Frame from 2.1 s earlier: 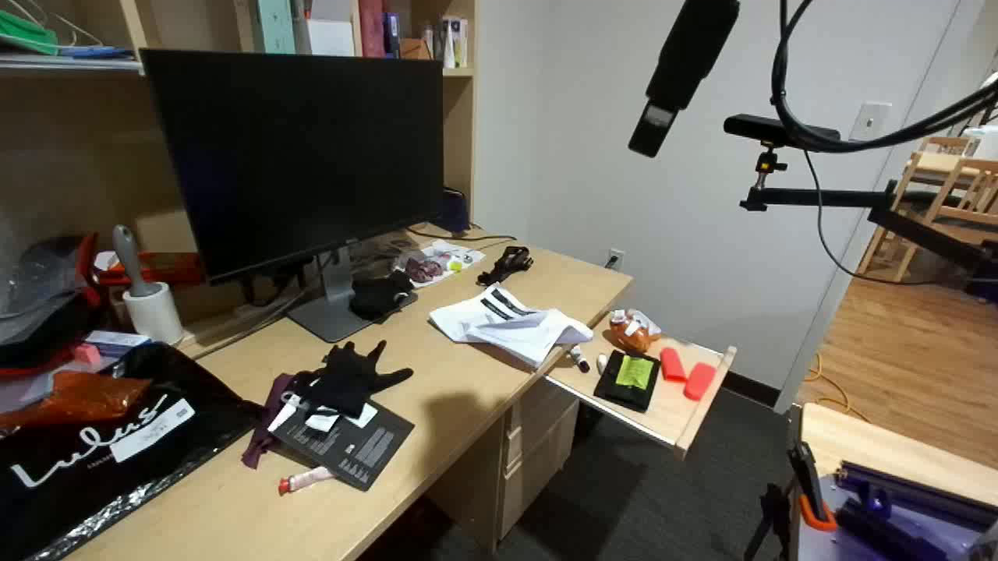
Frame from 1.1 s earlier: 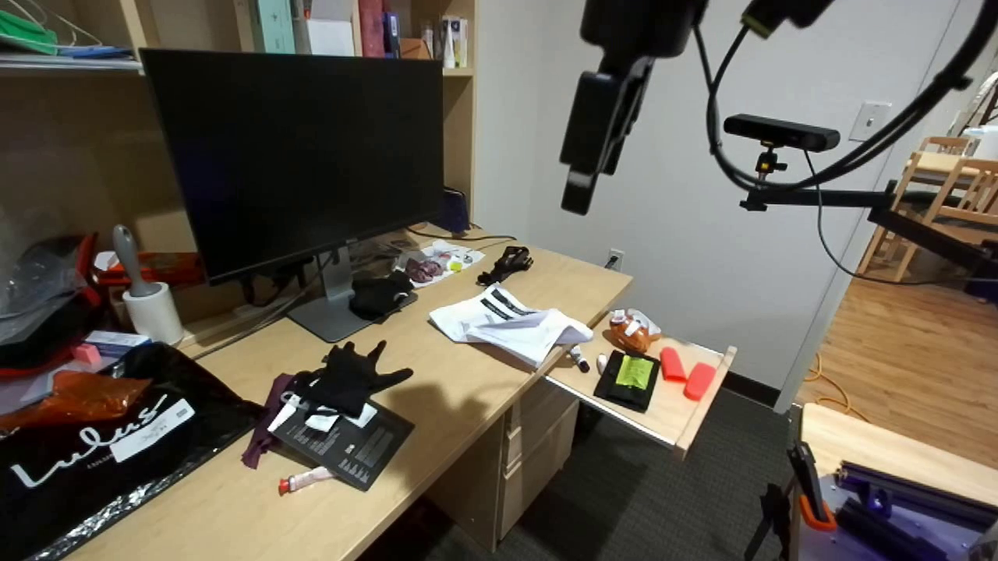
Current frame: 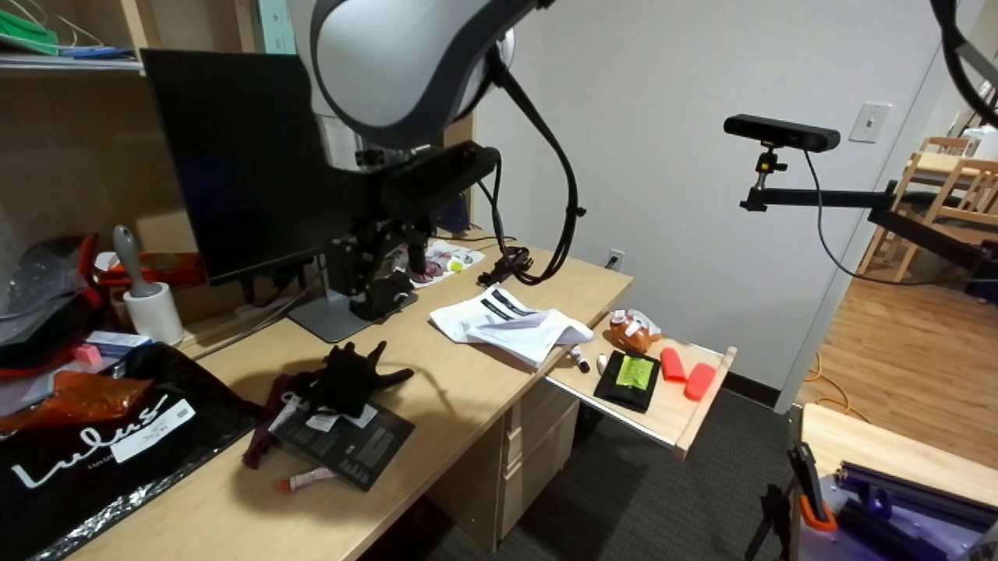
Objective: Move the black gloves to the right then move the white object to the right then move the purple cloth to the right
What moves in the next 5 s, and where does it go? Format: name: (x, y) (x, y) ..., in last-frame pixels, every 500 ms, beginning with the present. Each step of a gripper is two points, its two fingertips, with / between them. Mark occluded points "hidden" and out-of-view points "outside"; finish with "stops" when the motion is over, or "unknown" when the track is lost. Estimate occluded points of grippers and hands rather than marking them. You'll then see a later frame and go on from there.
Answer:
gripper: (418, 272)/(370, 310) (419, 270)/(372, 307) (402, 318)/(349, 354) (389, 356)/(335, 385) (381, 365)/(327, 385) (367, 370)/(319, 386) (352, 380)/(330, 388) (319, 367)/(316, 368) (315, 309)/(304, 311) (346, 328)/(307, 334) (363, 353)/(307, 355)

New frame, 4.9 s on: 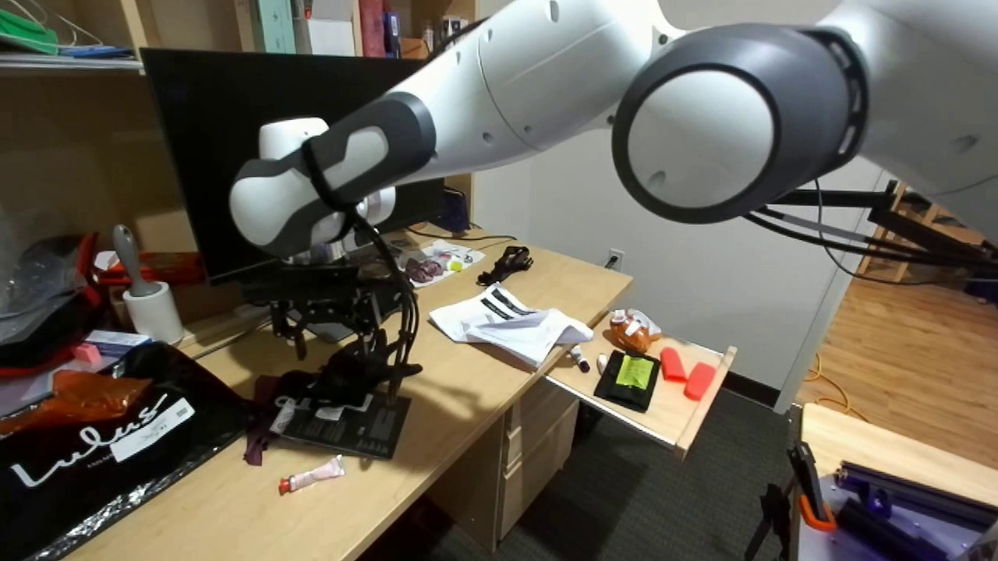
black gloves with packaging card: (343, 397) (343, 397) (346, 391) (350, 388) (354, 387) (369, 364) (384, 341) (409, 309) (444, 278) (493, 273) (527, 282)
gripper: (363, 353)/(309, 356) (369, 359)/(314, 361) (394, 380)/(346, 380) (390, 378)/(354, 378) (374, 380)/(360, 380) (361, 354)/(356, 355) (364, 302)/(359, 303) (408, 253)/(403, 253) (427, 212)/(423, 212) (492, 212)/(488, 211) (527, 220)/(523, 219)

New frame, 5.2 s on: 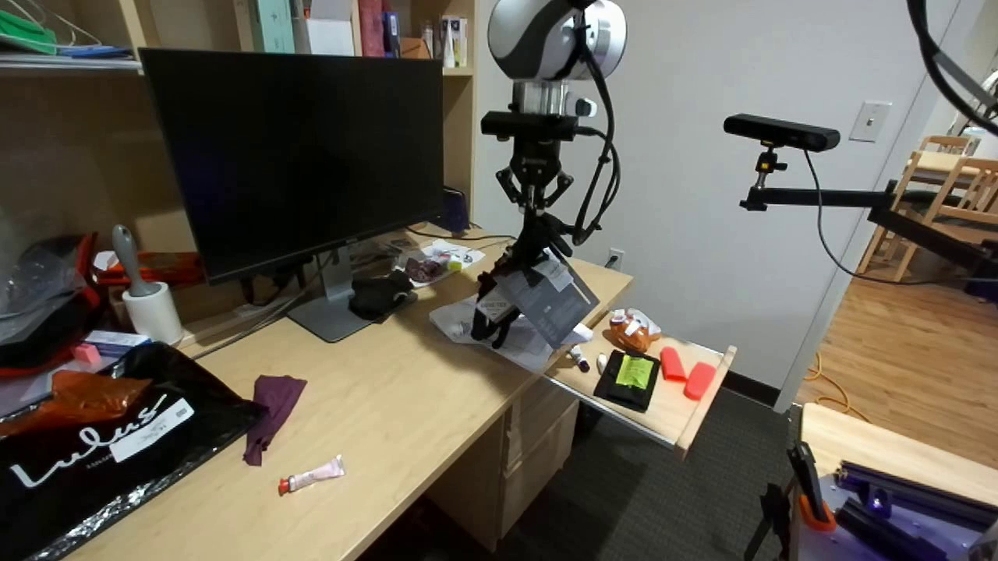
black gloves with packaging card: (535, 287) (529, 301) (515, 338) stops
gripper: (534, 229)/(530, 228) (531, 244)/(528, 244) (511, 266)/(496, 267) (502, 260)/(464, 265) (459, 286)/(413, 308) (417, 335)/(375, 375) (412, 330)/(372, 370) (338, 371)/(300, 424) (288, 403)/(260, 464) (278, 426)/(274, 485) (296, 460)/(319, 509)

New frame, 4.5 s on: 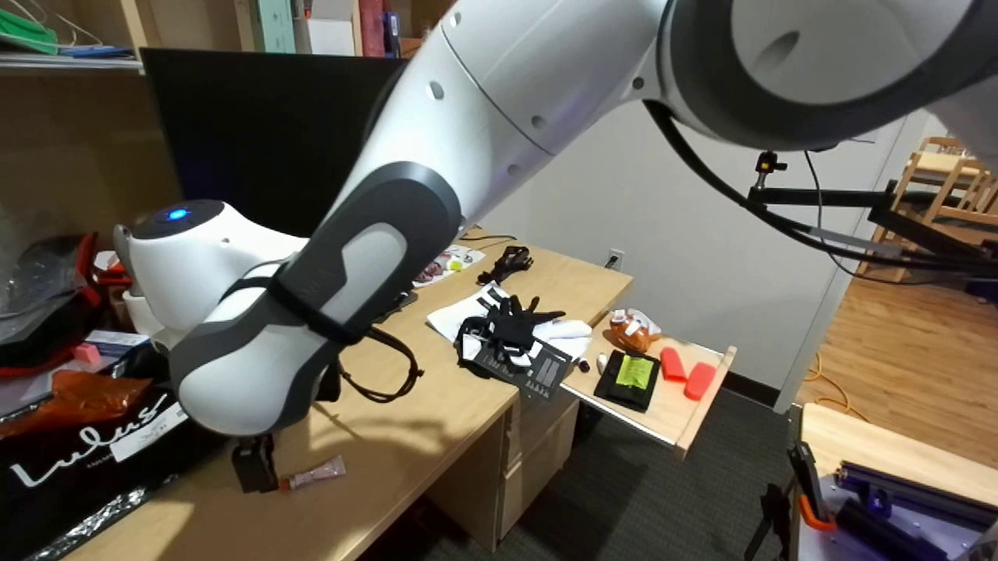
white tube with red cap: (312, 475) (314, 476) (317, 478) (333, 455) (380, 386) (426, 316) (468, 286) (479, 287) (491, 290) (507, 292) (522, 295)
gripper: (277, 424)/(271, 483) (295, 459)/(317, 509) (305, 475)/(324, 503) (318, 472)/(322, 477) (338, 376)/(339, 379) (416, 299)/(416, 302) (481, 282)/(480, 284) (480, 289)/(479, 291) (523, 273)/(522, 274) (542, 278)/(540, 279) (528, 292)/(526, 293)

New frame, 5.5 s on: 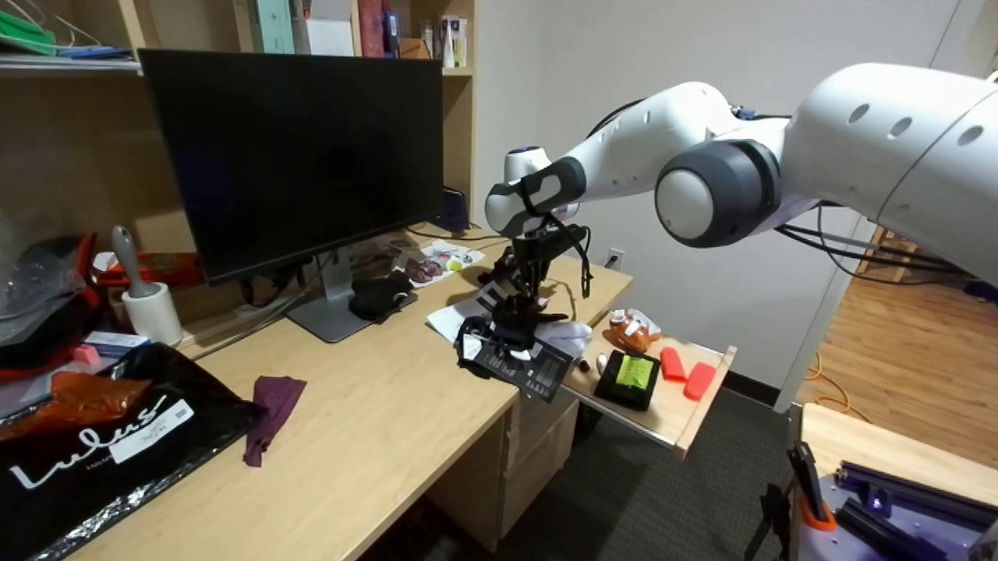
gripper: (536, 299)/(532, 302) (533, 283)/(518, 295) (505, 245)/(484, 262) (460, 261)/(442, 281) (423, 307)/(397, 331) (376, 330)/(339, 357) (387, 336)/(351, 364) (365, 353)/(326, 381) (343, 360)/(300, 387) (333, 366)/(288, 391) (332, 364)/(287, 388)

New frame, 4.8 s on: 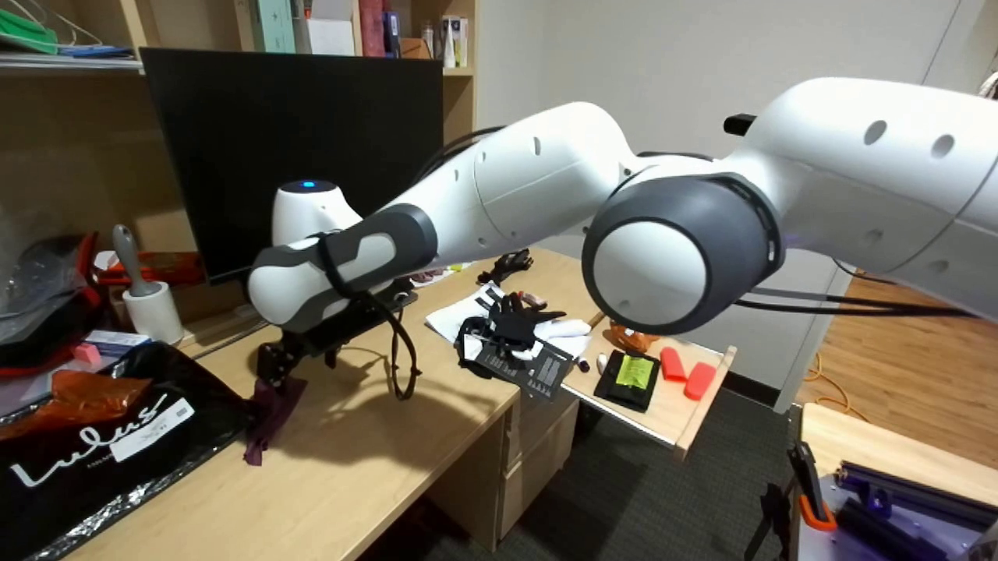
gripper: (331, 366)/(285, 390) (332, 363)/(287, 388) (327, 374)/(297, 391) (319, 375)/(292, 389) (319, 371)/(271, 395) (317, 368)/(270, 392) (320, 364)/(274, 388) (323, 367)/(278, 391) (315, 387)/(271, 418) (276, 376)/(233, 413) (289, 388)/(253, 427)

